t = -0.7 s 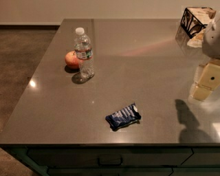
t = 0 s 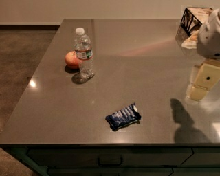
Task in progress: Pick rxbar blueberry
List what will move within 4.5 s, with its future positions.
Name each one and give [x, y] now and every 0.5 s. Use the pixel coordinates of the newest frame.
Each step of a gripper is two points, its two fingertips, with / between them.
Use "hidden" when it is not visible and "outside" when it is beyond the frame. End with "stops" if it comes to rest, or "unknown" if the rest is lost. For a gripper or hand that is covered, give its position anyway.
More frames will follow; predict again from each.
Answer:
blue snack bar: [123, 117] [123, 117] [123, 117] [123, 117] [123, 117] [123, 115] [123, 114] [124, 110] [125, 98] [124, 84]
robot gripper: [190, 102]/[182, 45] [174, 118]/[160, 60] [163, 128]/[145, 70] [154, 134]/[134, 79] [145, 141]/[122, 87] [138, 132]/[122, 93] [131, 123]/[122, 98] [127, 113]/[123, 103] [127, 98]/[125, 94] [127, 82]/[124, 79]

